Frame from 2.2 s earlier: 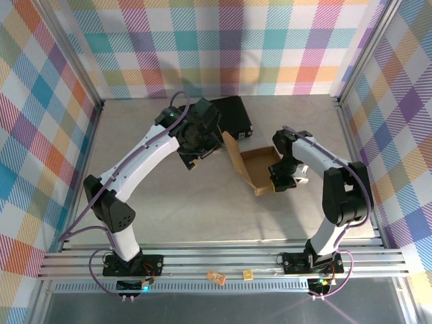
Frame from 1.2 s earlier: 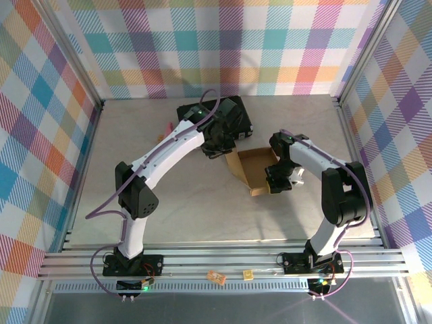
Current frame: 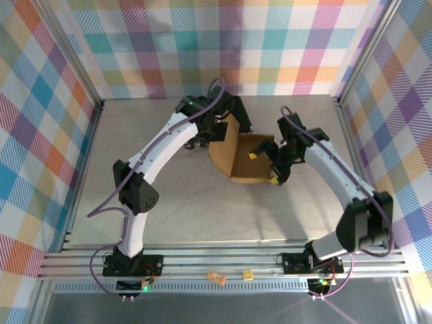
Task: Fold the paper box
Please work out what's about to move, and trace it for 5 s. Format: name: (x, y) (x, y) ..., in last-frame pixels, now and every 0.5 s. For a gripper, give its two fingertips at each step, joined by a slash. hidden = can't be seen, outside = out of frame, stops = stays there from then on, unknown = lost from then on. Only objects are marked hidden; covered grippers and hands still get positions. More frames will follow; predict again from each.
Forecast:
brown cardboard box: (241, 155) (238, 159) (231, 161) (225, 164) (220, 165) (220, 165) (214, 166) (215, 165) (215, 165) (214, 161) (215, 157)
robot's left gripper: (214, 136)/(214, 136) (219, 137)/(219, 138) (212, 148)/(212, 148) (204, 142)/(204, 143) (205, 141)/(206, 141) (205, 139)/(205, 139) (181, 129)/(194, 133) (166, 161)/(180, 162) (178, 159)/(185, 159) (184, 156)/(184, 156) (186, 143)/(186, 143)
robot's right gripper: (253, 159)/(269, 178) (268, 144)/(277, 167) (251, 140)/(265, 137) (239, 141)/(245, 132) (231, 133)/(234, 129) (229, 133)/(229, 133) (229, 138)/(229, 138) (230, 138)/(230, 138) (230, 138)/(230, 138) (231, 136)/(231, 136) (233, 132)/(233, 132)

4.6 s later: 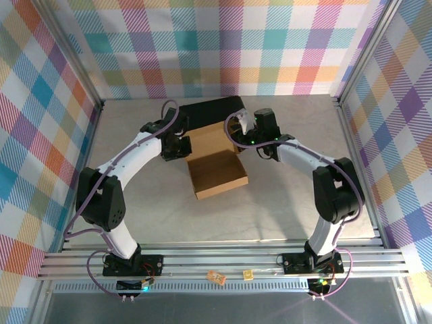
brown cardboard box: (214, 160) (215, 157) (219, 157) (225, 160) (234, 167) (238, 166) (242, 167) (243, 166) (243, 166) (242, 169) (242, 173)
robot's left gripper: (184, 154)/(185, 154) (187, 144)/(187, 144) (189, 152)/(189, 151) (196, 156)/(197, 156) (206, 160)/(207, 160) (210, 159)/(211, 159) (214, 160)/(214, 160) (214, 160)/(215, 160) (214, 161)/(216, 161) (204, 190)/(222, 193) (199, 183)/(213, 179)
robot's right gripper: (232, 135)/(232, 135) (233, 131)/(233, 131) (233, 136)/(235, 136) (237, 143)/(244, 143) (244, 155)/(258, 157) (253, 166)/(269, 171) (253, 145)/(261, 160) (248, 147)/(251, 156) (249, 153)/(249, 153) (257, 183)/(257, 183) (257, 187)/(257, 187)

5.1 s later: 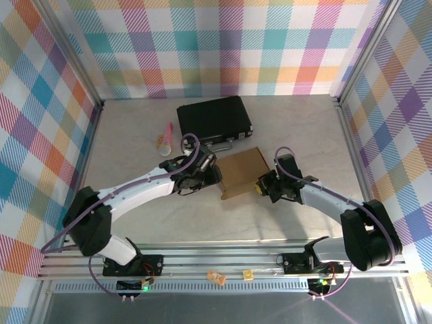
brown cardboard box: (242, 173) (242, 173) (242, 173) (242, 173) (241, 173) (242, 170) (231, 167) (233, 168) (235, 165) stops
robot's left gripper: (204, 181)/(217, 176) (213, 183)/(221, 180) (216, 184)/(222, 181) (214, 183)/(218, 181) (214, 184)/(218, 182) (215, 178)/(215, 178) (203, 172)/(204, 171) (206, 173)/(206, 173) (208, 169)/(209, 169) (192, 155)/(204, 151) (191, 149)/(202, 150)
robot's right gripper: (257, 187)/(257, 187) (257, 187)/(257, 187) (257, 187)/(257, 187) (256, 187)/(256, 187) (256, 187)/(256, 187) (256, 164)/(269, 181) (271, 140)/(281, 160) (260, 155)/(264, 172) (255, 161)/(257, 171) stops

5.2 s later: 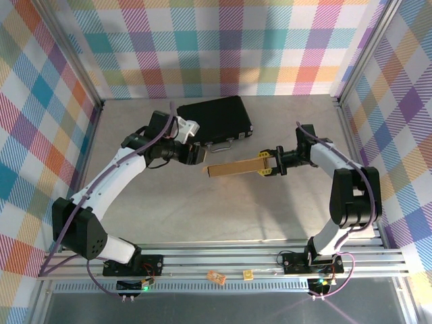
brown cardboard box: (237, 166) (239, 165) (241, 165) (242, 163) (243, 159) (243, 157) (243, 155) (242, 155) (234, 165) (222, 172) (215, 174)
robot's left gripper: (194, 152)/(205, 156) (199, 163)/(207, 170) (206, 164)/(213, 170) (213, 160)/(216, 162) (212, 156)/(216, 158) (212, 154)/(216, 156) (215, 151)/(215, 151) (215, 150)/(215, 150) (205, 158)/(206, 158) (192, 162)/(193, 162) (184, 161)/(184, 161)
robot's right gripper: (256, 160)/(258, 170) (258, 161)/(259, 171) (258, 160)/(260, 169) (259, 159)/(260, 168) (259, 155)/(260, 164) (259, 154)/(260, 163) (259, 151)/(261, 166) (268, 139)/(270, 158) (273, 126)/(277, 146) (259, 133)/(267, 138) (249, 152)/(257, 151)

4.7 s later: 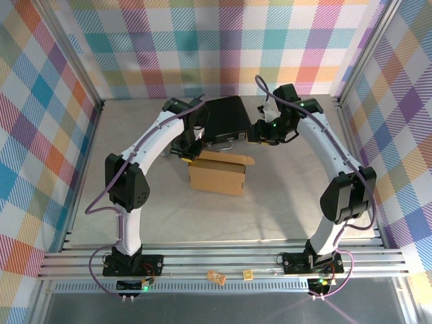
robot's left gripper: (189, 161)/(189, 161) (183, 161)/(184, 161) (184, 160)/(184, 160) (183, 160)/(184, 160) (183, 160)/(184, 160) (183, 160)/(184, 160) (183, 160)/(184, 160) (183, 160)/(184, 160) (183, 159)/(185, 159) (180, 156)/(188, 157) (182, 150)/(190, 150)
robot's right gripper: (249, 141)/(258, 142) (247, 155)/(254, 153) (247, 154)/(255, 151) (240, 158)/(246, 156) (242, 155)/(245, 154) (239, 155)/(245, 152) (239, 157)/(242, 155) (242, 158)/(242, 158) stops

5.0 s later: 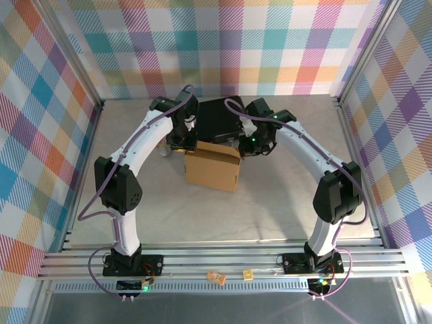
robot's left gripper: (182, 150)/(190, 151) (177, 137)/(189, 139) (187, 137)/(194, 137) (174, 132)/(181, 132) (181, 141)/(186, 142) (178, 145)/(183, 145) (182, 145)/(185, 146) (183, 144)/(185, 145) stops

